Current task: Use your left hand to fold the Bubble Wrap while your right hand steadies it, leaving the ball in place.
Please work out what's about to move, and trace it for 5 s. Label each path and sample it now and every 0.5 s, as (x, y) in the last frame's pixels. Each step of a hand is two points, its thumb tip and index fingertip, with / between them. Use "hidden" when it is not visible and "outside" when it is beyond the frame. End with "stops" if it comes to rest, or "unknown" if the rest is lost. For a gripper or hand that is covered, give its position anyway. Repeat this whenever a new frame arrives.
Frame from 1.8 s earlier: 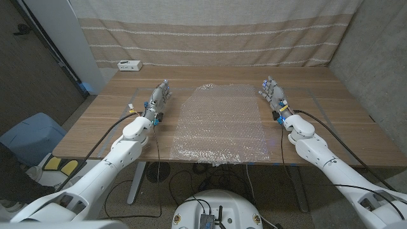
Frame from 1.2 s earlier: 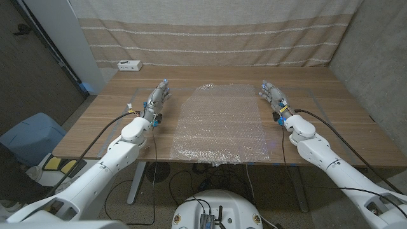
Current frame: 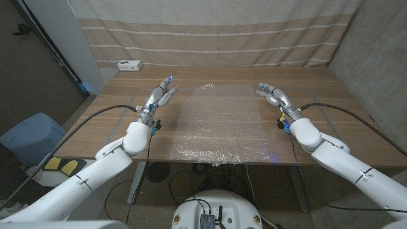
left hand: (177, 88)/(172, 76) (180, 90)/(172, 78) (181, 96)/(174, 82) (181, 101)/(175, 86) (182, 106)/(176, 91) (183, 112)/(178, 98) (184, 120)/(181, 105) (184, 127)/(183, 111) (183, 132)/(183, 114) stops
right hand: (256, 92)/(260, 85) (258, 97)/(261, 88) (262, 106)/(263, 94) (263, 113)/(265, 101) (265, 120)/(266, 108) (264, 129)/(264, 115) (264, 138)/(262, 124) (261, 146)/(260, 131) (259, 152)/(258, 138) (258, 157)/(257, 142) (258, 156)/(257, 144)

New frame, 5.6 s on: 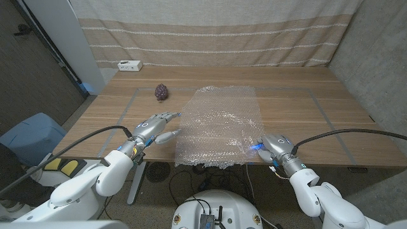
clear bubble wrap sheet: (221, 126) (220, 126) (218, 122) (217, 119) (216, 118) (217, 117) (216, 115) (216, 113) (217, 112) (219, 110) (218, 108)
left hand: (181, 130)/(181, 114) (182, 137)/(182, 122) (180, 145)/(181, 126) (179, 148)/(179, 130) (183, 150)/(182, 132) (187, 150)/(186, 137) (184, 144)/(185, 136) (181, 136)/(184, 133) (179, 127)/(182, 124) (175, 120)/(179, 118) (171, 111)/(175, 109)
right hand: (257, 149)/(258, 144) (255, 148)/(256, 143) (253, 140)/(256, 135) (253, 135)/(254, 131) (252, 133)/(254, 129) (253, 132)/(254, 128) (255, 130)/(255, 126) (257, 129)/(256, 125) (261, 126)/(260, 122) (267, 121)/(265, 118) (267, 113)/(265, 110)

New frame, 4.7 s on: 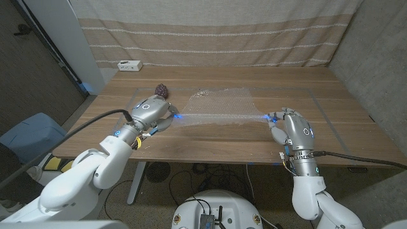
clear bubble wrap sheet: (220, 109) (216, 107) (211, 106) (206, 102) (204, 100) (205, 98) (205, 98) (205, 99) (204, 100) stops
left hand: (174, 117)/(178, 115) (169, 107)/(173, 105) (163, 97)/(168, 95) (162, 90)/(165, 87) (162, 85)/(165, 82) (164, 82)/(167, 80) (166, 83)/(169, 80) (169, 85)/(171, 82) (172, 87)/(173, 83) (179, 92)/(174, 79) (180, 94)/(175, 73)
right hand: (269, 120)/(267, 116) (265, 109)/(263, 106) (259, 98)/(257, 96) (253, 90)/(251, 87) (249, 83)/(246, 81) (246, 82)/(243, 79) (243, 82)/(240, 79) (240, 84)/(237, 80) (236, 85)/(234, 80) (236, 85)/(233, 78) (237, 87)/(235, 77)

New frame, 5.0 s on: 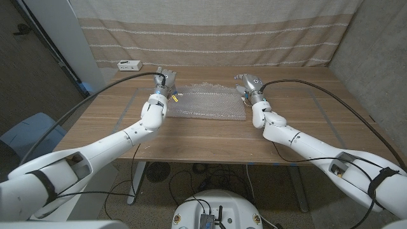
left hand: (180, 94)/(175, 73) (181, 91)/(179, 77) (181, 90)/(182, 82) (181, 95)/(181, 89) (179, 101)/(181, 98) (180, 107)/(181, 104) (182, 110)/(180, 108) (183, 112)/(178, 110) (185, 109)/(178, 107) (184, 104)/(178, 103) (178, 109)/(174, 108)
right hand: (237, 87)/(235, 77) (233, 90)/(230, 82) (229, 94)/(225, 88) (222, 101)/(218, 96) (216, 106)/(213, 102) (213, 113)/(209, 109) (212, 115)/(210, 112) (212, 117)/(211, 114) (211, 116)/(209, 112) (209, 115)/(203, 109) (201, 119)/(194, 113)

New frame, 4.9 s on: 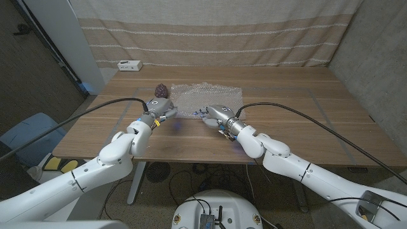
left hand: (177, 109)/(174, 107) (181, 111)/(172, 109) (183, 111)/(172, 111) (183, 111)/(175, 107) (183, 112)/(180, 96) (185, 112)/(185, 94) (190, 112)/(190, 94) (192, 115)/(193, 98) (192, 120)/(195, 101) (188, 122)/(195, 104) (189, 123)/(192, 106)
right hand: (202, 118)/(194, 113) (198, 121)/(192, 114) (199, 124)/(192, 117) (200, 122)/(195, 115) (204, 109)/(204, 102) (215, 97)/(216, 91) (221, 96)/(221, 90) (222, 100)/(222, 94) (223, 104)/(224, 98) stops

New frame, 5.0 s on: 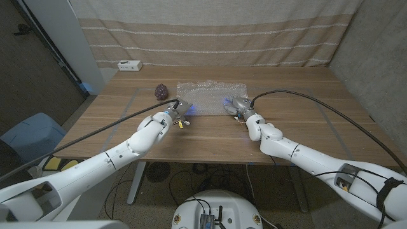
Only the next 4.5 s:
clear bubble wrap sheet: (212, 99) (211, 99) (212, 99) (216, 95) (220, 92) (223, 92) (226, 93) (230, 94) (231, 96) (233, 98)
left hand: (189, 123)/(192, 106) (188, 114)/(192, 106) (192, 109)/(196, 101) (201, 100)/(206, 92) (211, 91)/(215, 83) (219, 89)/(223, 80) (228, 91)/(232, 82) (237, 93)/(240, 84) (240, 93)/(243, 85) (241, 93)/(245, 85)
right hand: (224, 106)/(225, 100) (224, 107)/(225, 101) (224, 107)/(225, 101) (225, 108)/(225, 101) (226, 110)/(224, 102) (226, 111)/(224, 103) (226, 112)/(223, 105) (226, 112)/(223, 106) (233, 106)/(231, 99) (241, 99)/(243, 90)

